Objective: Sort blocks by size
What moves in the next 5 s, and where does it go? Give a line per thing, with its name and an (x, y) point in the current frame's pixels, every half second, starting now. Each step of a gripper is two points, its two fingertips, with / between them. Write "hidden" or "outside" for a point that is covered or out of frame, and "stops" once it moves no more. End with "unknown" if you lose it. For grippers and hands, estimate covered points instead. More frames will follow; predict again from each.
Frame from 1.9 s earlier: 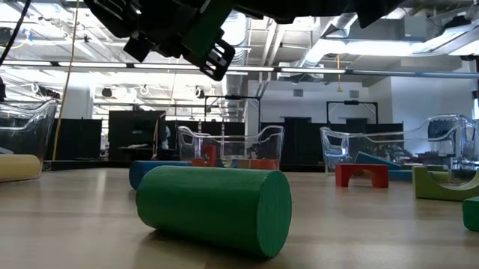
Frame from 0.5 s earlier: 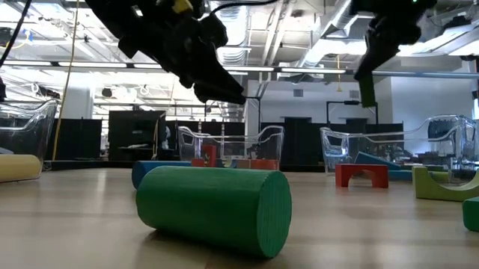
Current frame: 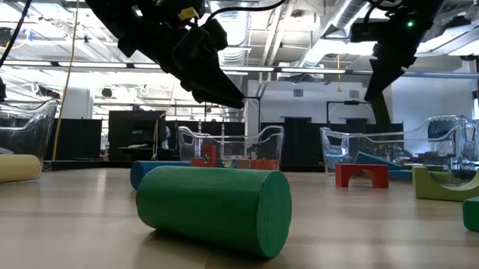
green flat rectangular block: (379, 109) (390, 130) (399, 143) (403, 149) (403, 158) (402, 162) stops
robot's right gripper: (367, 100)/(367, 98) (377, 121)/(379, 119) (383, 135)/(386, 134) (385, 136)/(390, 134) (372, 124)/(379, 121) (351, 84)/(353, 86) (387, 49)/(370, 62) (424, 103)/(389, 105) (398, 138)/(382, 131) (368, 168)/(357, 162) (382, 189)/(369, 183)

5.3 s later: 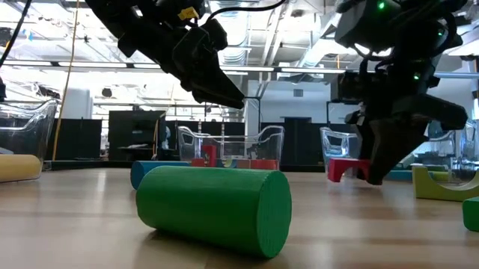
red arch block: (355, 171) (332, 155) (303, 119) (274, 83) (268, 77) (267, 85) (262, 88) (259, 85) (257, 81) (255, 79) (242, 81)
robot's left gripper: (241, 105)/(242, 99) (241, 105)/(242, 99) (242, 104)/(245, 97) (255, 80)/(255, 70) (257, 74)/(257, 63) (257, 62)/(257, 50) (252, 70)/(253, 61) (253, 67)/(253, 60) (251, 72)/(252, 63) (251, 69)/(252, 66) (239, 59)/(240, 58)
robot's right gripper: (371, 182)/(360, 178) (349, 166)/(340, 164) (306, 113)/(297, 115) (278, 88)/(273, 92) (275, 94)/(272, 97) (278, 101)/(275, 103) (267, 97)/(267, 100) (263, 87)/(262, 92) (261, 85)/(261, 90) (262, 85)/(261, 91) (287, 111)/(285, 113)

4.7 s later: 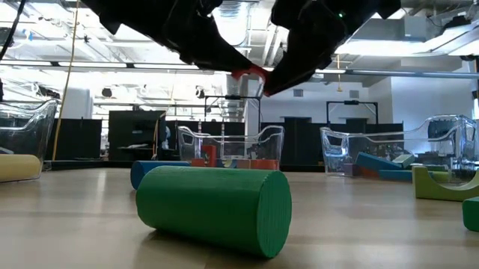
red arch block: (254, 79) (235, 83) (210, 132) (204, 157) (202, 162) stops
green cylinder block: (214, 211) (214, 211) (214, 211) (214, 211) (214, 211) (214, 211) (214, 211) (214, 211) (214, 211) (214, 211) (221, 204)
robot's left gripper: (249, 68)/(249, 65) (229, 73)/(232, 74) (206, 124)/(210, 123) (214, 124)/(221, 121) (211, 120)/(214, 114) (188, 109)/(182, 102) (143, 146)/(137, 141) (120, 153)/(108, 151) (124, 151)/(113, 150) (129, 148)/(118, 146) (131, 147)/(121, 144)
robot's right gripper: (266, 89)/(265, 95) (305, 124)/(302, 124) (329, 121)/(318, 122) (337, 118)/(325, 119) (336, 101)/(316, 105) (323, 102)/(306, 104) (270, 86)/(258, 92) (241, 127)/(224, 138) (236, 56)/(227, 93) (186, 76)/(200, 106) (232, 199)/(240, 189)

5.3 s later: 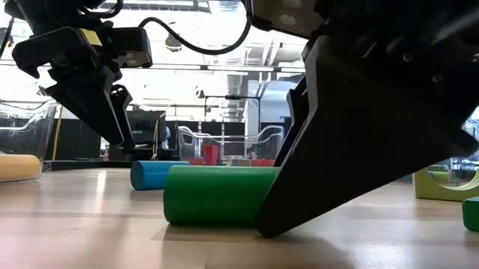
green cylinder block: (228, 197) (222, 195) (224, 141) (227, 86) (217, 43) (206, 32) (204, 28) (198, 24) (159, 29) (69, 81) hidden
robot's left gripper: (131, 147)/(121, 144) (132, 146)/(120, 144) (159, 111)/(145, 102) (206, 41)/(193, 0) (210, 50)/(204, 10) (209, 46)/(203, 11) (207, 34)/(201, 11) (203, 31)/(196, 7) (164, 32)/(156, 14) (73, 81)/(68, 73) (23, 71)/(12, 58)
robot's right gripper: (269, 224)/(267, 201) (256, 212)/(256, 194) (256, 147)/(258, 138) (249, 75)/(252, 70) (236, 57)/(240, 52) (223, 45)/(228, 40) (223, 45)/(228, 41) (224, 46)/(230, 40) (249, 73)/(254, 62) (284, 92)/(285, 79) (311, 100)/(309, 85)

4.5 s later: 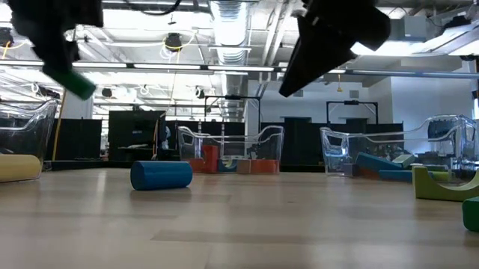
green cylinder block: (69, 81) hidden hidden hidden (11, 141) stops
green flat rectangular block: (476, 214) (476, 214) (476, 214) (476, 214) (476, 214) (473, 204) (467, 187) (462, 171) (423, 191) (399, 209) (399, 209)
robot's left gripper: (73, 81)/(68, 73) (23, 71)/(12, 58) outside outside (12, 84)/outside (73, 33)/(45, 3) (112, 69)/(78, 54) (150, 110)/(118, 104) (157, 107)/(125, 99) (185, 82)/(156, 67) (267, 72)/(254, 39)
robot's right gripper: (284, 92)/(285, 79) (311, 100)/(309, 85) (338, 106)/(331, 91) (355, 103)/(345, 88) (383, 105)/(367, 89) (415, 103)/(393, 86) outside/(473, 133) outside/(457, 178) outside/(460, 208) outside/(469, 192) outside

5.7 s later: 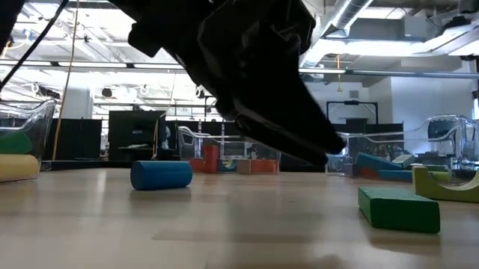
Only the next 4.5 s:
green flat rectangular block: (399, 209) (399, 209) (399, 209) (399, 209) (399, 209) (399, 209) (399, 209) (392, 209) (325, 197) (274, 187)
lime green arch block: (451, 185) (449, 185) (446, 185) (444, 185) (437, 185) (447, 189) (461, 195) (467, 201) (383, 192) (309, 163)
robot's left gripper: (322, 162)/(335, 151) (316, 167)/(326, 161) (315, 168)/(323, 164) (314, 169)/(322, 164) (314, 170)/(322, 164) (296, 185)/(300, 184) (290, 188)/(292, 190) (282, 166)/(281, 164) (276, 104)/(273, 89) (267, 110)/(259, 99)
robot's right gripper: outside outside outside/(471, 186) outside/(471, 193) (447, 201)/(444, 188) (455, 206)/(448, 195) outside outside (366, 210)/(353, 202) (334, 188)/(325, 182)

